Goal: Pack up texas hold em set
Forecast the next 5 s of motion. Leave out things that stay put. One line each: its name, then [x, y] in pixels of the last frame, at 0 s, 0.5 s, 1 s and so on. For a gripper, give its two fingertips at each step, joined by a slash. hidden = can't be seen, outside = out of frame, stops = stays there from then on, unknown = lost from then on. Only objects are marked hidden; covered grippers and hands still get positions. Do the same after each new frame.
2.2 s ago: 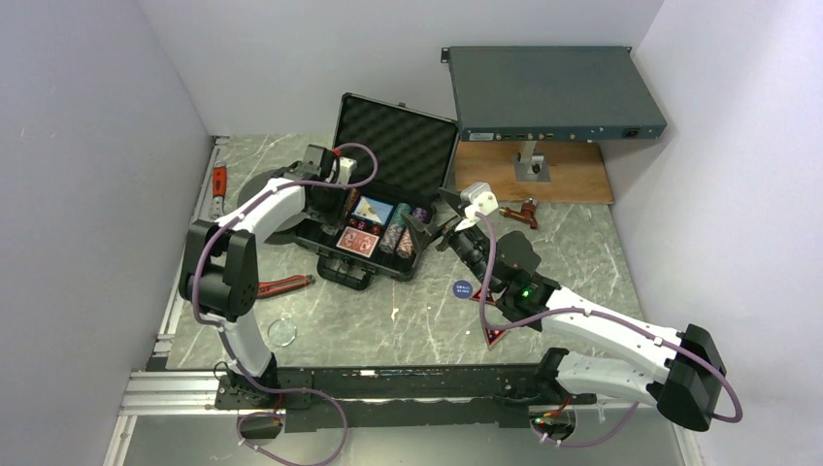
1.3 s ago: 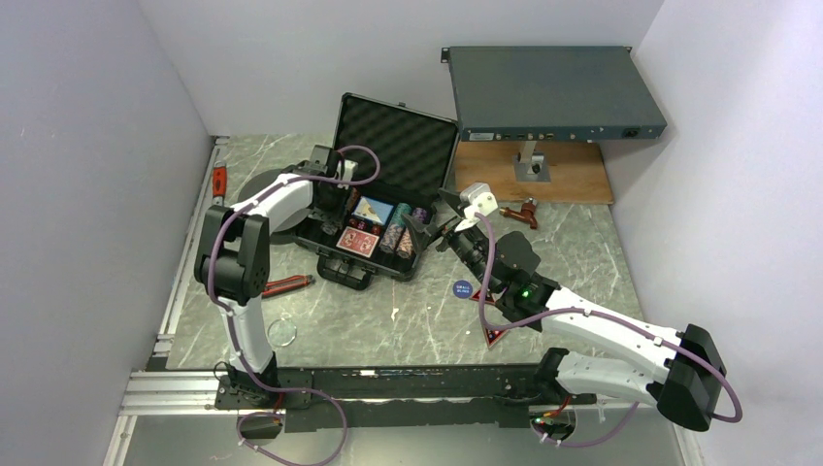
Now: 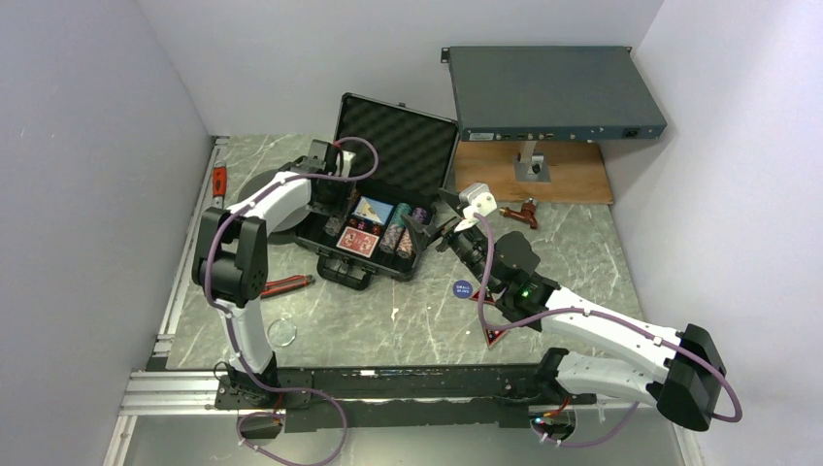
robot's left gripper: [326, 213]/[345, 218] [318, 219]/[323, 220] [325, 234]/[326, 234] [328, 235]/[328, 235] [331, 234]/[332, 234] [317, 222]/[333, 223] [301, 265]/[323, 266] [312, 263]/[331, 264] [319, 258]/[331, 259] [324, 258]/[336, 259] [347, 269]/[357, 271]
robot's right gripper: [401, 214]/[437, 190] [399, 216]/[434, 192] [398, 218]/[432, 194] [398, 219]/[432, 195] [398, 219]/[432, 195] [397, 219]/[431, 195] [397, 220]/[431, 195] [396, 221]/[430, 197] [396, 221]/[430, 197] [396, 222]/[430, 197] [390, 229]/[421, 204]

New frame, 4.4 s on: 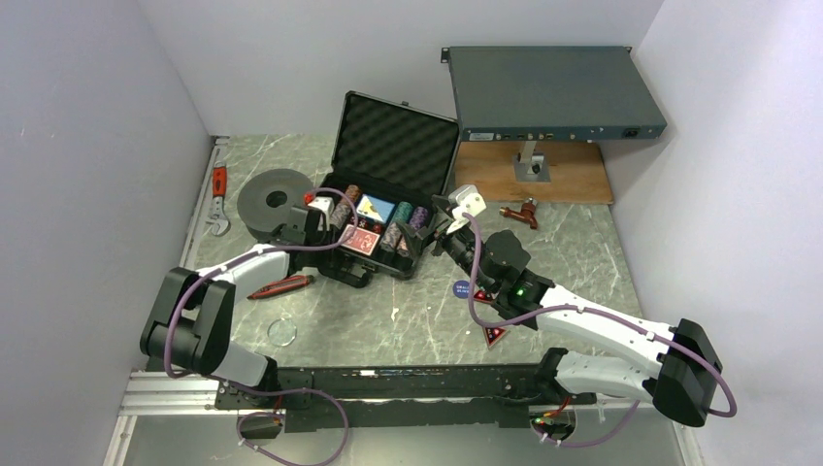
red and black triangular marker: [484, 297] [484, 297] [484, 297] [484, 297] [484, 297] [484, 297] [484, 297] [483, 297] [477, 296] [466, 297] [464, 299]
robot's left gripper: [322, 258]/[334, 259] [344, 267]/[355, 269] [359, 278]/[367, 278] [352, 287]/[372, 291] [314, 258]/[350, 265] [284, 248]/[322, 261] stops
robot's right gripper: [396, 221]/[430, 197] [390, 229]/[422, 204] [395, 237]/[425, 216] [432, 256]/[468, 248] [457, 267]/[495, 275] [471, 276]/[502, 287] [463, 291]/[497, 298] [463, 290]/[495, 292] [456, 293]/[487, 294] [446, 298]/[477, 299] [449, 296]/[481, 294]

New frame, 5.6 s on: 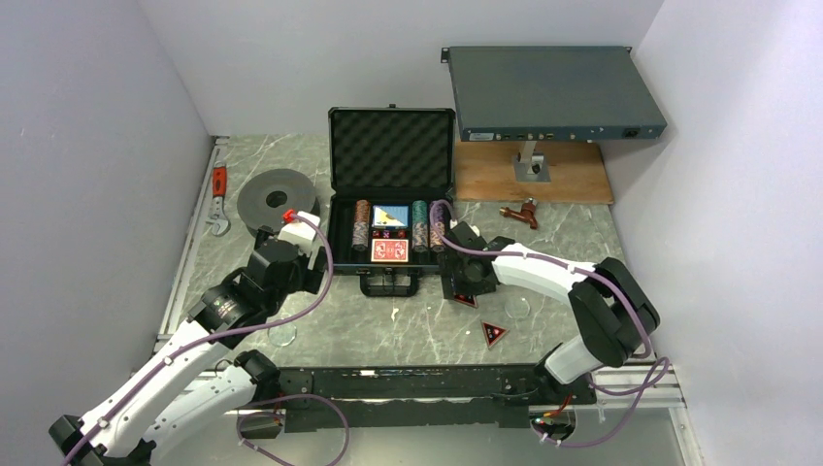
red and black triangular marker: [464, 299] [464, 299] [465, 297] [466, 281] hidden hidden [393, 207] stops
robot's right gripper: [449, 295]/[475, 291] [450, 298]/[473, 293] [450, 298]/[473, 294] [452, 281]/[476, 277] [426, 231]/[450, 229] [394, 208]/[418, 208] [383, 198]/[404, 206] [383, 201]/[403, 213] stops

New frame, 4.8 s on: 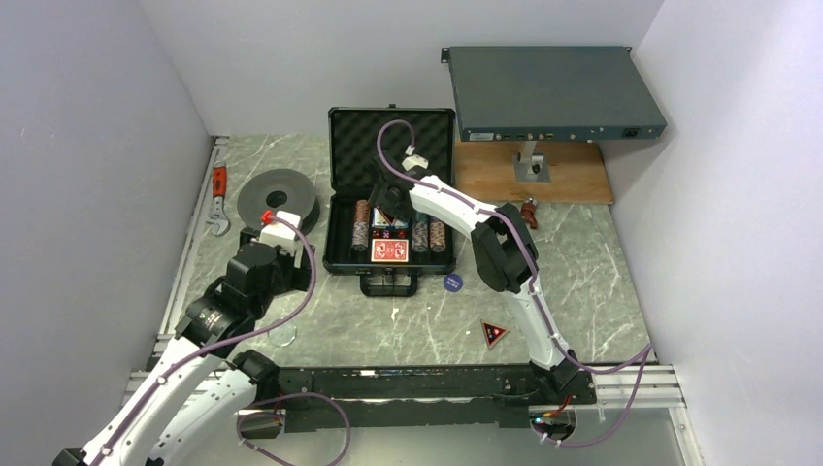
robot's right gripper: [379, 206]/[399, 216] [382, 204]/[401, 213] [376, 199]/[405, 213] [380, 187]/[412, 198] [411, 185]/[450, 194] [442, 252]/[480, 249] [436, 280]/[471, 274] [435, 290]/[463, 284] [438, 290]/[465, 286] [439, 285]/[465, 281] [439, 281]/[463, 278]

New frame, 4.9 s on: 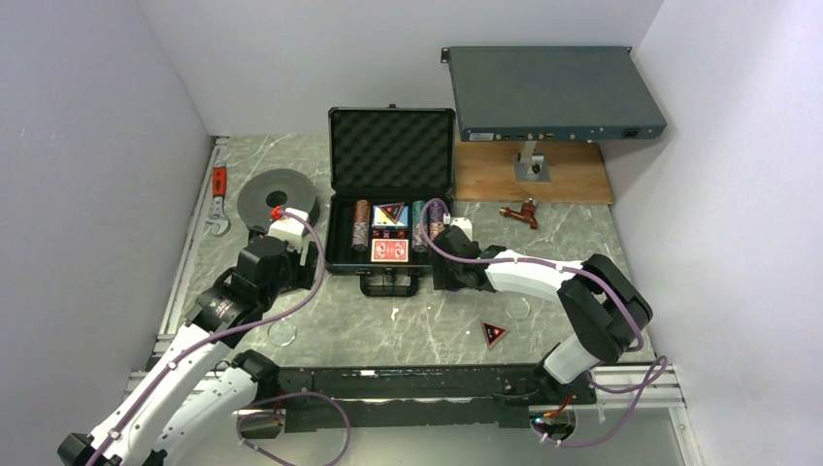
blue round blind button: [453, 282] [453, 282] hidden hidden hidden hidden [442, 305] stops
robot's right gripper: [439, 281]/[463, 278] [441, 281]/[462, 278] [444, 282]/[463, 280] [441, 294]/[460, 291] [431, 307]/[456, 300] [434, 309]/[457, 301] [434, 308]/[452, 302] [439, 310]/[454, 304] [432, 299]/[453, 292] [430, 313]/[457, 303] [435, 313]/[457, 305]

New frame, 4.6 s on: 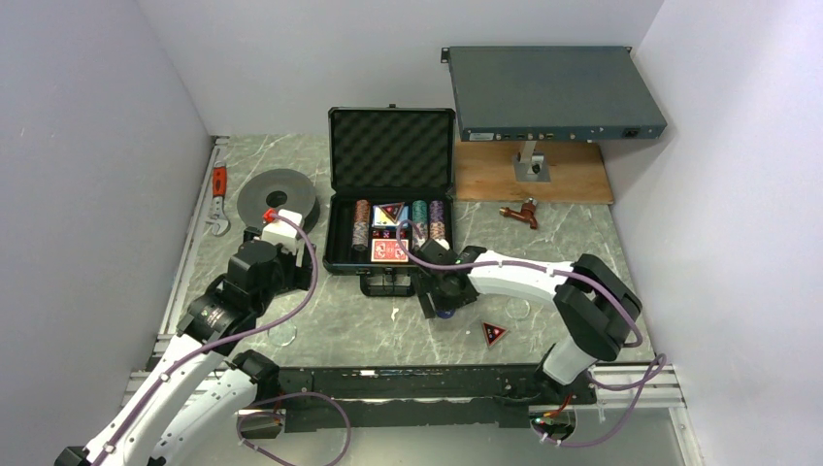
blue round blind button: [445, 309] [446, 308] [446, 307] [429, 313] [401, 323] stops
robot's right gripper: [430, 314]/[457, 304] [437, 312]/[456, 305] [438, 312]/[455, 305] [438, 305]/[451, 300] [421, 306]/[446, 296] [395, 326]/[420, 309] [392, 332]/[415, 315] [392, 331]/[412, 316] [394, 330]/[409, 318] stops

